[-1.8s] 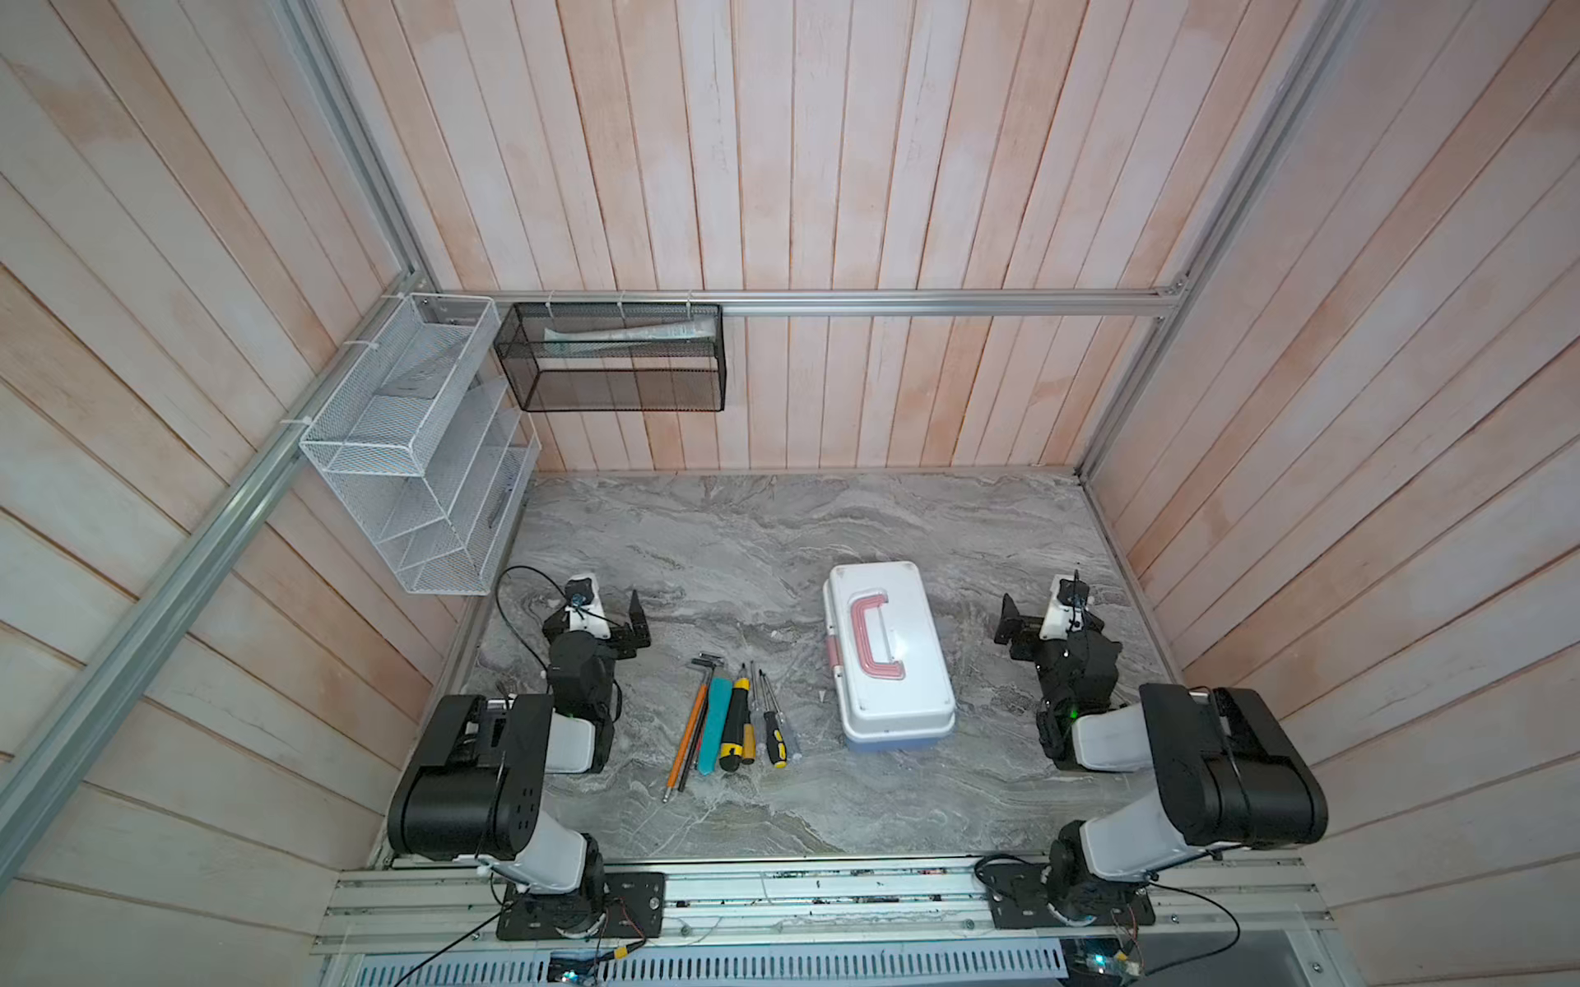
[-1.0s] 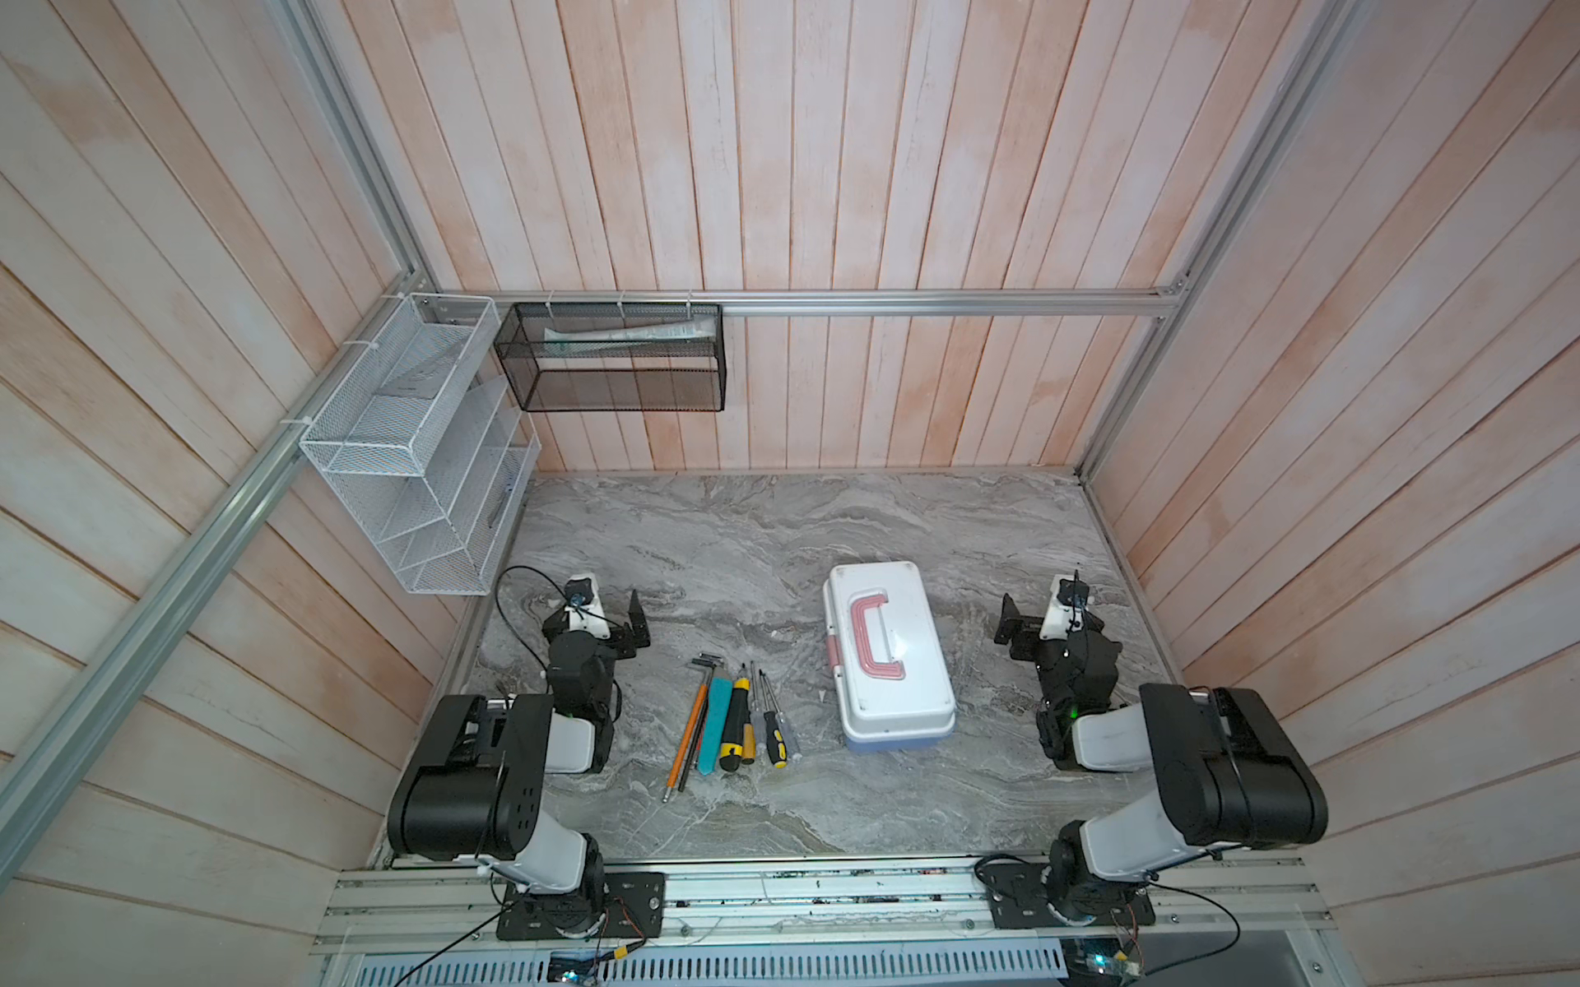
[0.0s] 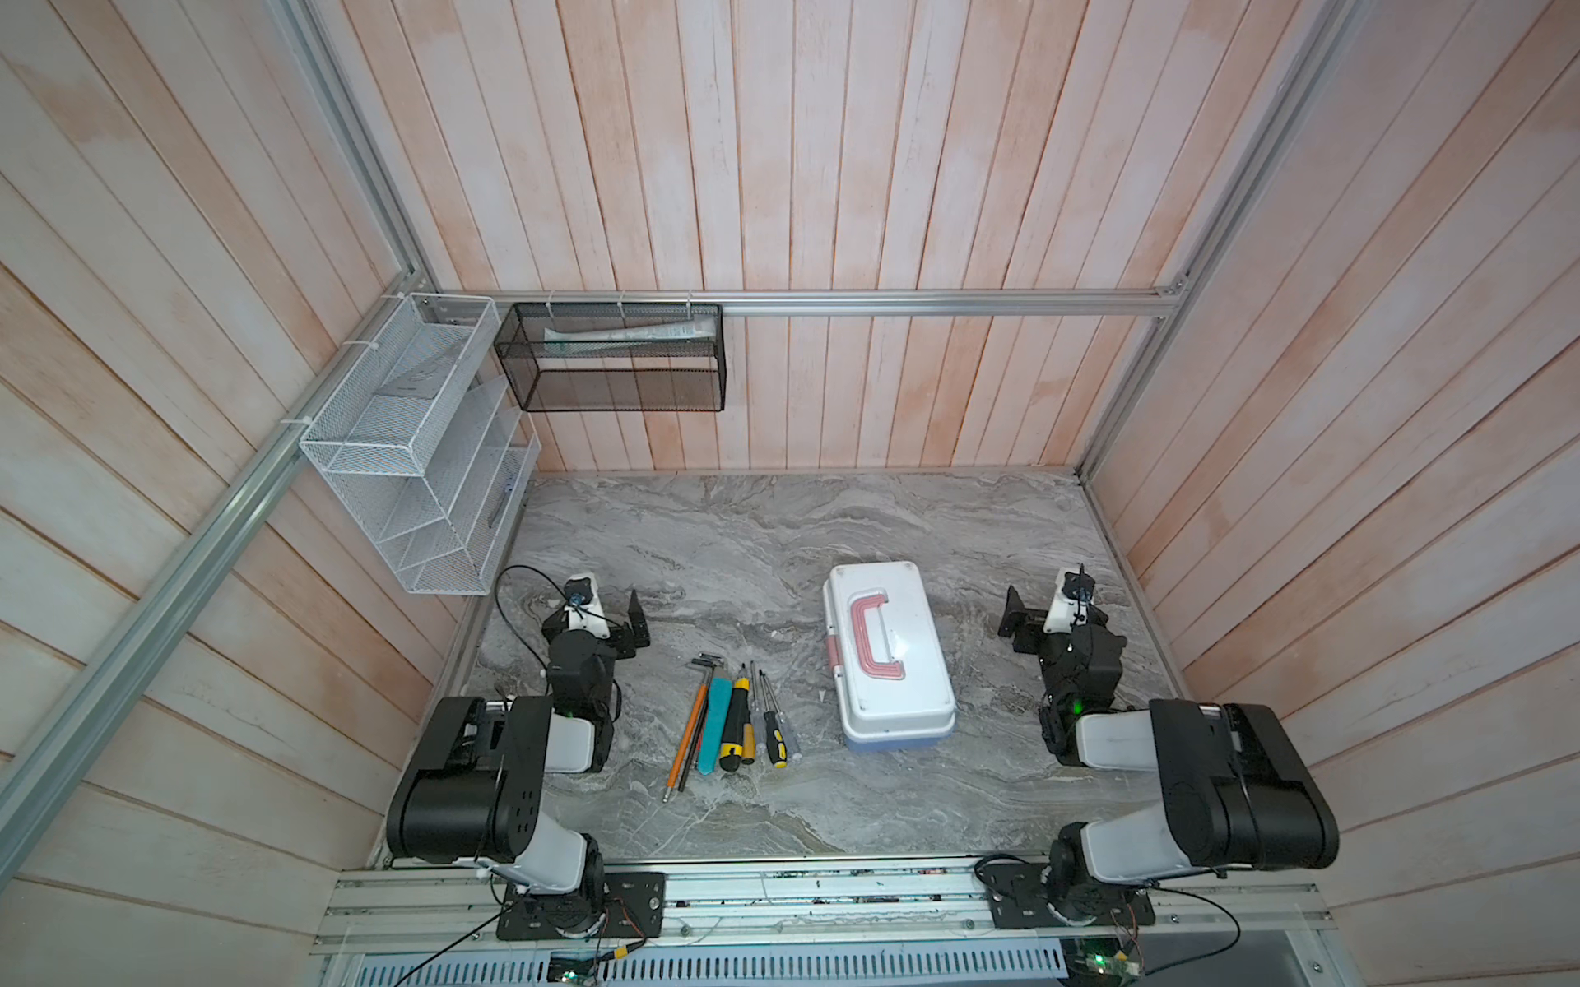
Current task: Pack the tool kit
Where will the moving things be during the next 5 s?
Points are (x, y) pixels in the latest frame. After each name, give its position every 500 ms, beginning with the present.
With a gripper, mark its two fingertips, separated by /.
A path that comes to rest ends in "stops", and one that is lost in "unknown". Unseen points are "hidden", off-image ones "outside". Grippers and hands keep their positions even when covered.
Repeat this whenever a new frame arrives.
white and blue toolbox with pink handle: (889, 654) (889, 654) (889, 654) (889, 654) (889, 654) (874, 654) (858, 654) stops
left gripper: (560, 595)/(635, 590) (654, 598)/(686, 593) (715, 629)/(727, 625) (731, 651)/(741, 648) (735, 655)/(745, 653) (749, 652)/(757, 651) (774, 652)/(781, 652) (787, 645)/(794, 647) stops
right gripper: (1010, 585)/(1089, 590) (927, 542)/(960, 542) (858, 589)/(871, 580) (835, 628)/(845, 615) (826, 635)/(836, 624) (819, 642)/(828, 635) (820, 645)/(826, 642) (824, 610)/(831, 606) (819, 617)/(827, 611) (812, 642)/(820, 634) (800, 644)/(808, 636)

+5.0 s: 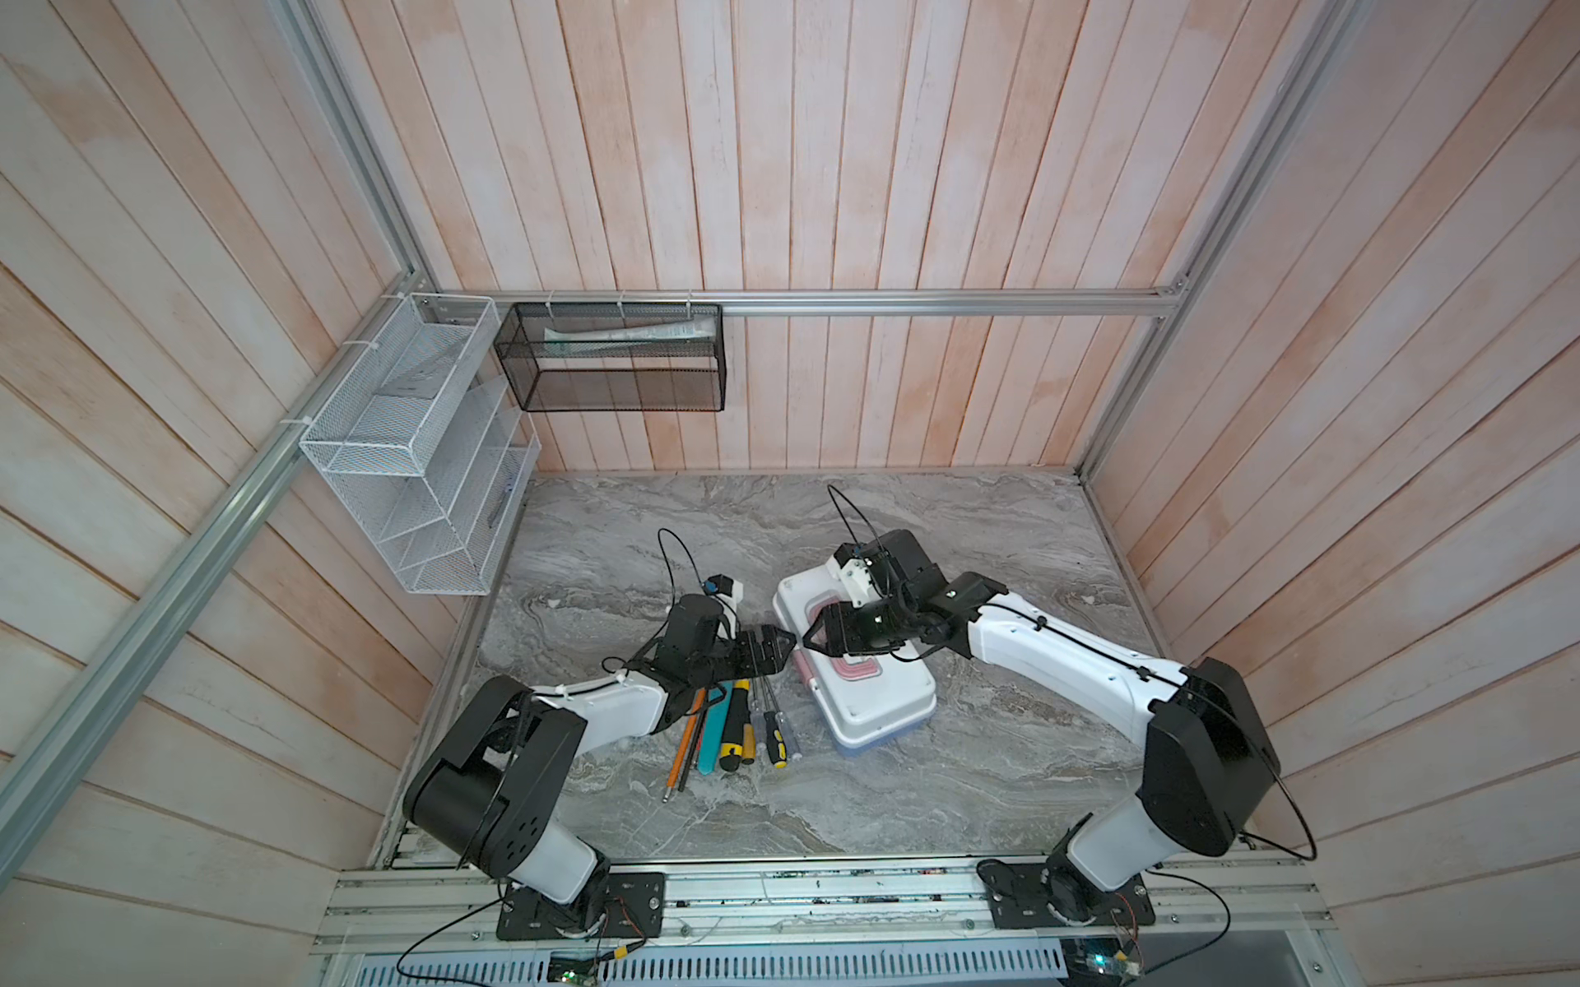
white and blue toolbox with pink handle: (854, 654) (841, 682) (837, 691) (844, 694) (867, 702) (876, 706) (876, 706) (876, 706) (884, 698) stops
left gripper: (793, 634)/(800, 639) (796, 621)/(804, 626) (795, 630)/(802, 635) (798, 653)/(804, 657) (816, 677)/(821, 682) (828, 678)/(833, 683) (828, 672)/(833, 677) (827, 678)/(832, 683) (821, 668)/(826, 674) (792, 662)/(806, 676) (763, 664)/(786, 683)
right gripper: (800, 644)/(807, 637) (809, 651)/(815, 646) (837, 634)/(843, 629) (868, 615)/(875, 610) (878, 620)/(885, 615) (876, 605)/(883, 600) (899, 608)/(906, 603) (903, 647)/(911, 642) (877, 628)/(886, 620) (847, 650)/(857, 641) (828, 693)/(838, 685)

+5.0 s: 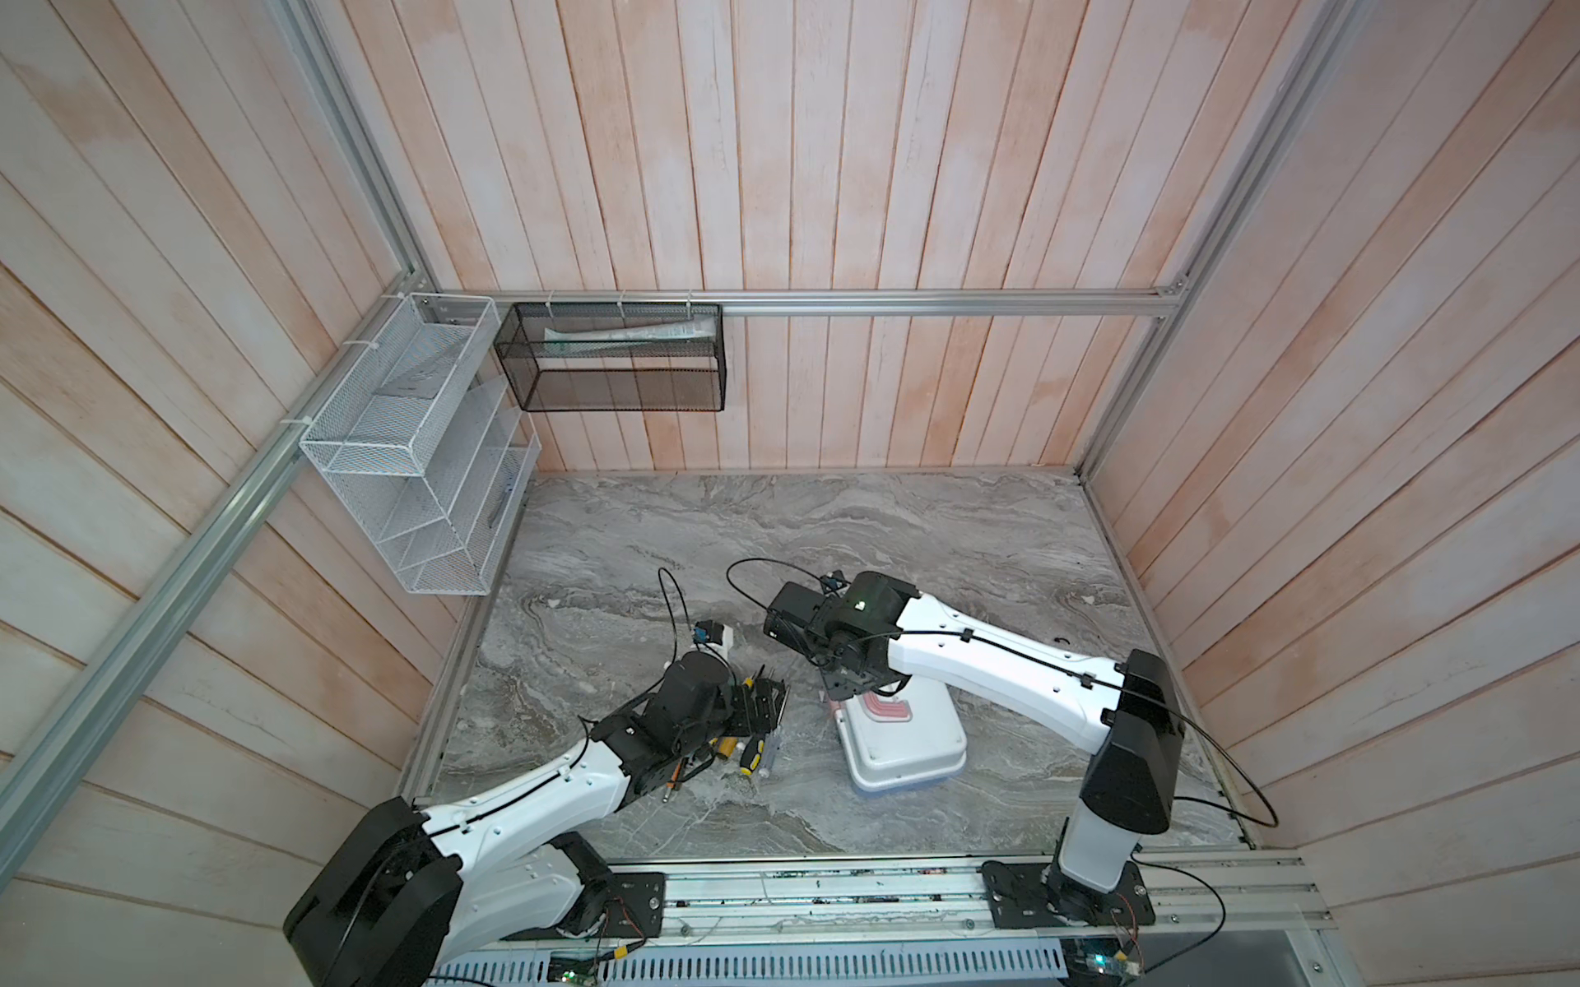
left gripper: (763, 664)/(785, 683) (763, 664)/(792, 683) (792, 671)/(810, 683) (821, 679)/(827, 685) (828, 676)/(833, 681) (829, 668)/(834, 673) (827, 664)/(832, 669) (818, 666)/(823, 672) (807, 674)/(815, 681) (798, 677)/(809, 684) (793, 676)/(805, 681)
right gripper: (827, 693)/(837, 686) (848, 681)/(855, 668) (845, 666)/(851, 655) (837, 662)/(844, 654) (839, 658)/(845, 652) (847, 650)/(852, 645) (874, 642)/(879, 637) (847, 650)/(856, 642) (832, 683)/(841, 674) (828, 703)/(835, 695) (837, 703)/(844, 696)

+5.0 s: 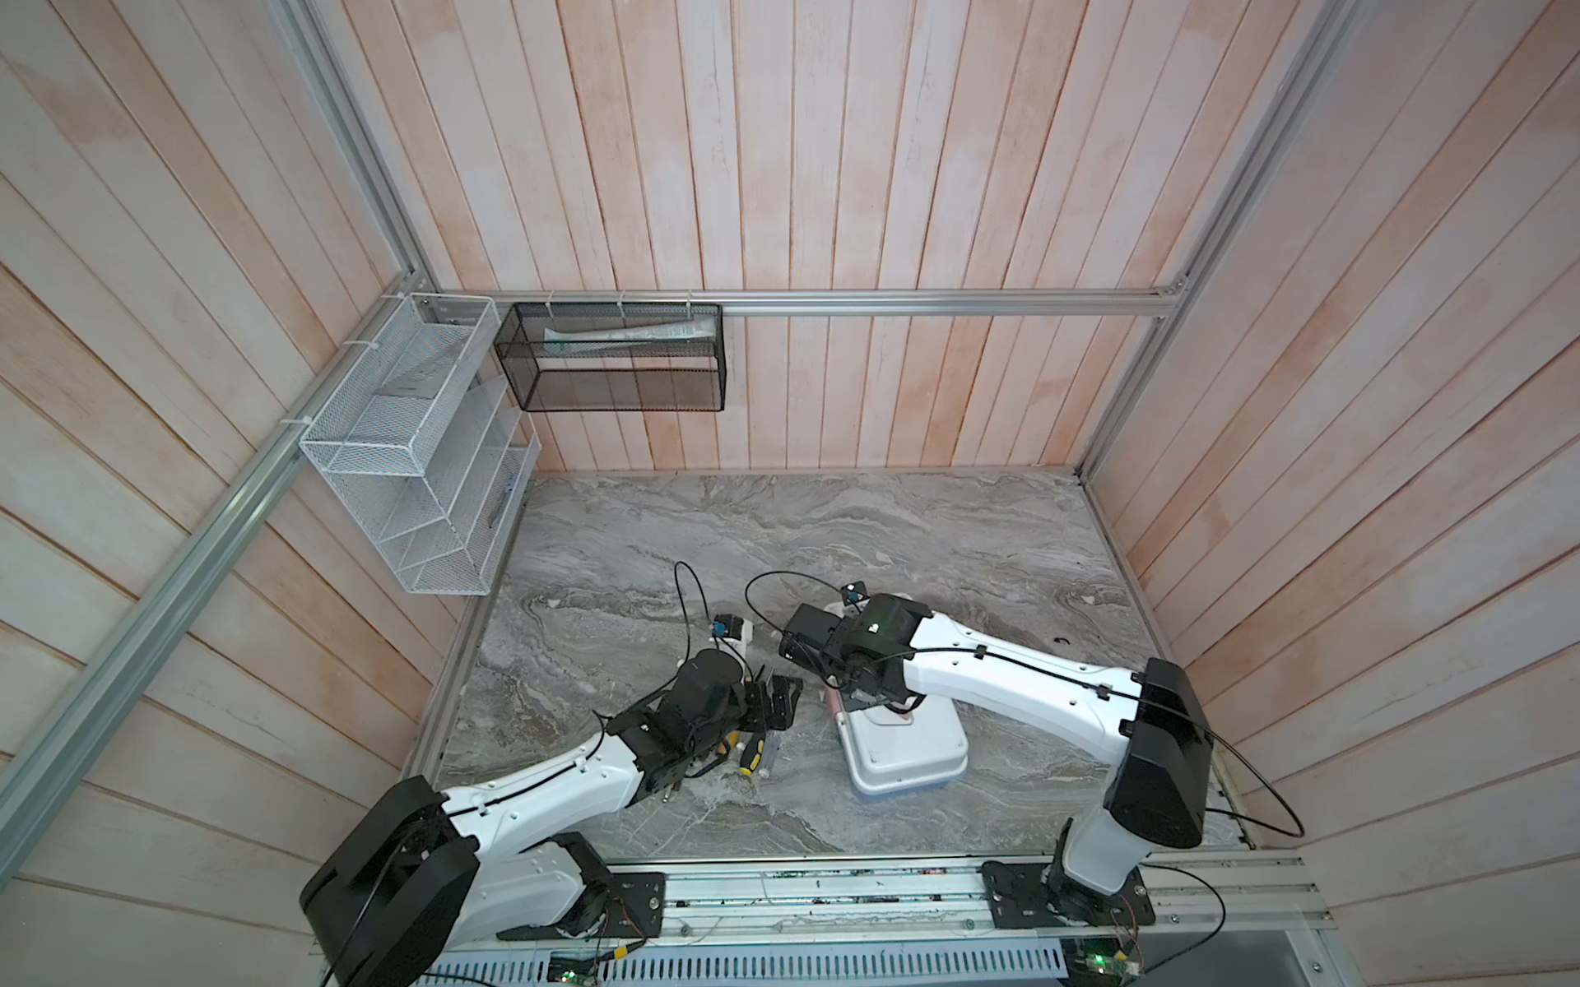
white and blue toolbox with pink handle: (891, 693) (899, 693) (872, 681) (898, 671) (925, 660) (926, 654) (900, 659) stops
left gripper: (793, 676)/(805, 681) (765, 661)/(800, 679) (775, 656)/(785, 659) (813, 638)/(823, 643) (851, 620)/(861, 627) (891, 602)/(901, 609) (899, 617)/(907, 624) (901, 623)/(908, 631) (906, 621)/(913, 627) (886, 617)/(895, 622) (853, 614)/(863, 618)
right gripper: (837, 703)/(844, 696) (869, 698)/(876, 688) (859, 681)/(864, 669) (908, 677)/(913, 661) (958, 673)/(963, 654) (970, 651)/(978, 644) (937, 648)/(944, 642) (926, 646)/(933, 642) (929, 645)/(935, 640) (924, 640)/(930, 635) (914, 634)/(921, 629)

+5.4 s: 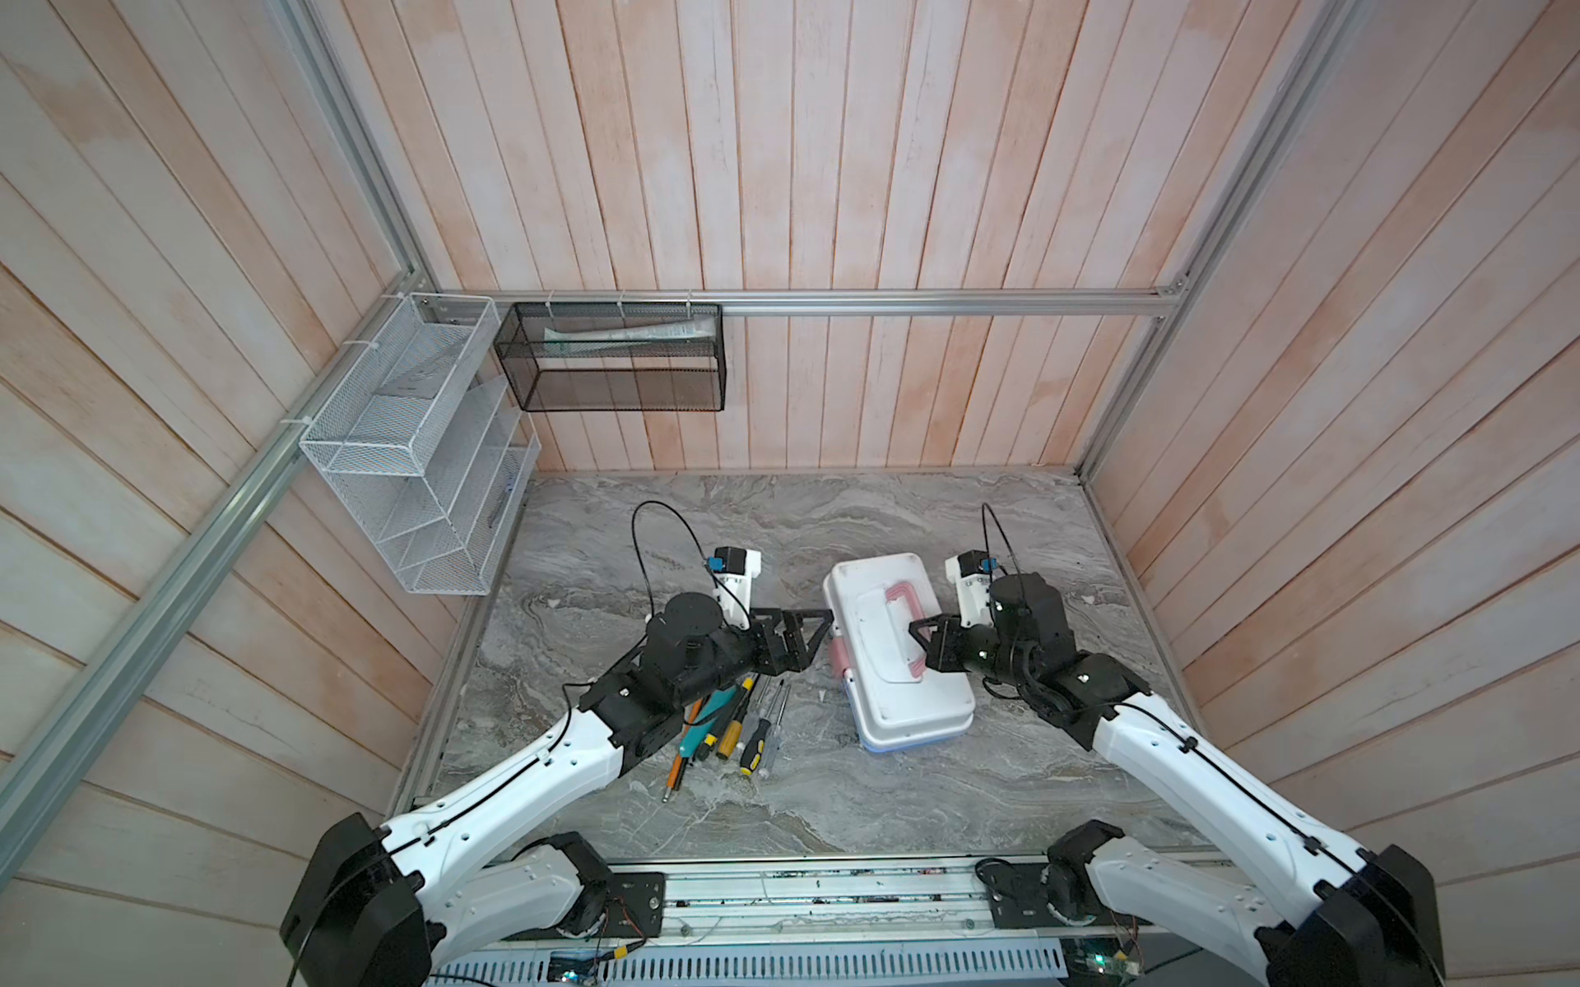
left gripper: (827, 612)/(837, 614) (805, 666)/(812, 671) (821, 662)/(826, 667) (828, 663)/(833, 669) (835, 661)/(840, 669) (837, 661)/(841, 669) (837, 661)/(842, 669) (823, 665)/(828, 675) (826, 658)/(832, 666) (835, 661)/(842, 669) (845, 668)/(851, 675)
right gripper: (906, 629)/(913, 624) (906, 632)/(913, 627) (916, 625)/(922, 620) (919, 627)/(927, 622) (923, 627)/(931, 622) (923, 629)/(931, 624) (921, 627)/(929, 622) (949, 621)/(956, 616) (953, 631)/(961, 626) stops

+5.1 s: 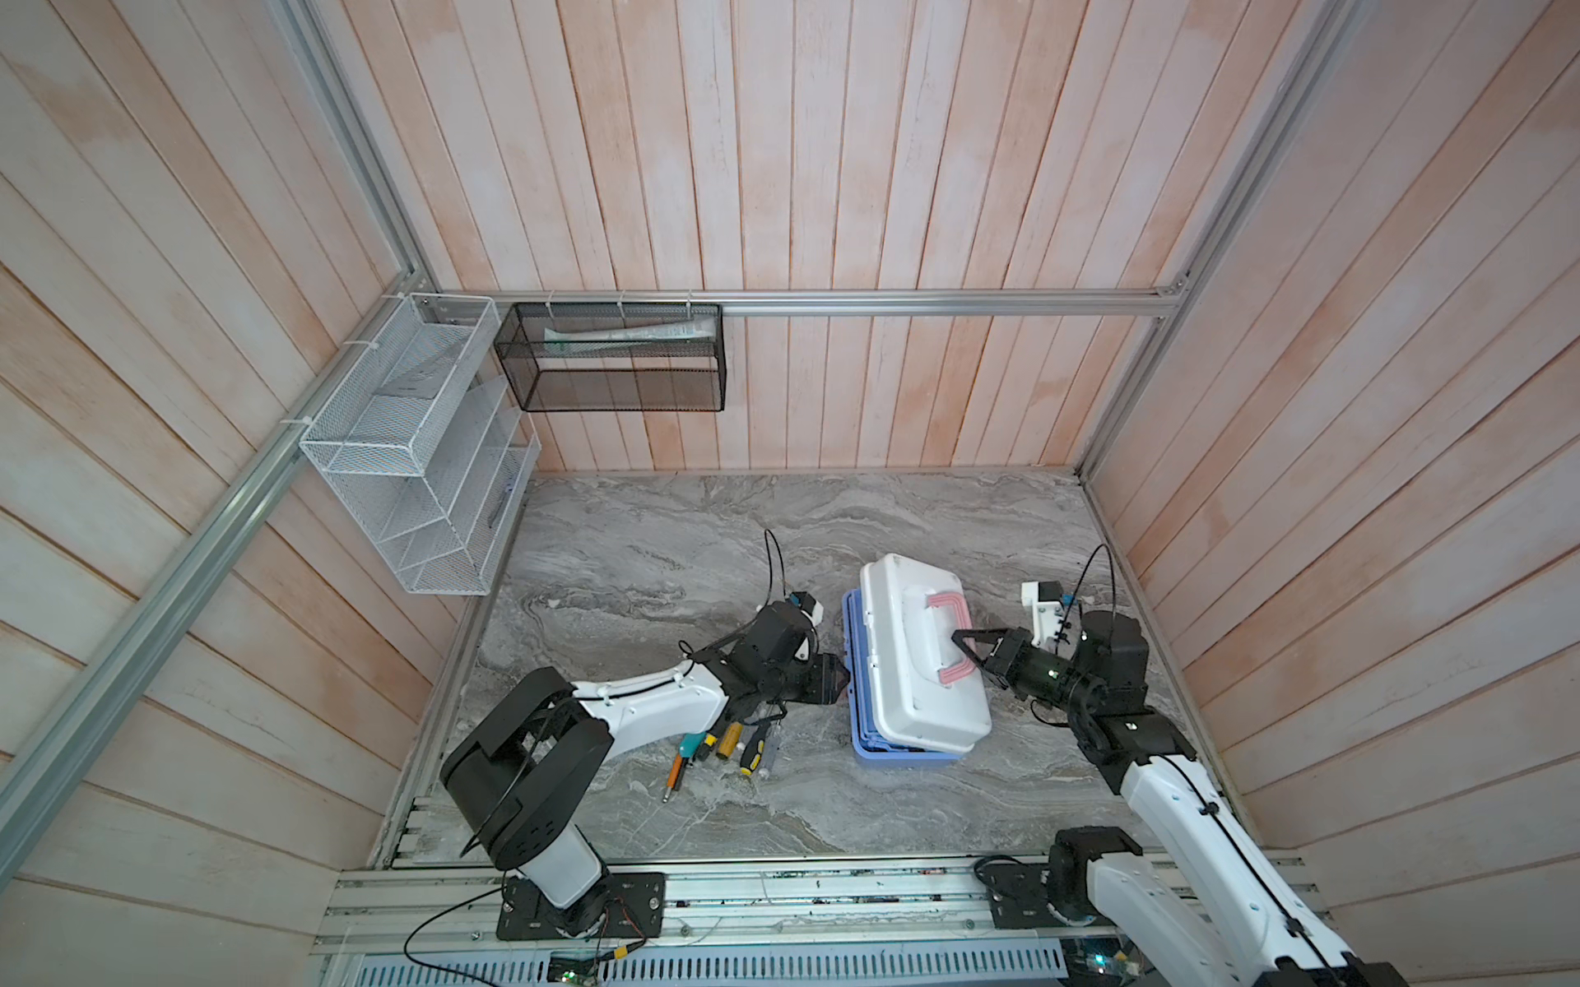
white and blue toolbox with pink handle: (916, 659) (919, 659) (929, 657) (947, 655) (950, 660) (907, 667) (880, 670) (881, 666) (885, 663) (891, 658) (908, 656)
left gripper: (847, 669)/(852, 676) (851, 666)/(856, 673) (840, 669)/(846, 677) (817, 677)/(824, 687) (829, 668)/(834, 675) (809, 661)/(815, 668) (799, 661)/(806, 670) (810, 673)/(817, 682) stops
right gripper: (951, 634)/(958, 629) (952, 636)/(959, 631) (968, 634)/(976, 629) (997, 630)/(1004, 625) (987, 637)/(994, 632) (946, 638)/(952, 633) (918, 638)/(924, 633) (918, 637)/(926, 632) (934, 631)/(942, 626) (958, 624)/(966, 619) (992, 624)/(1000, 619)

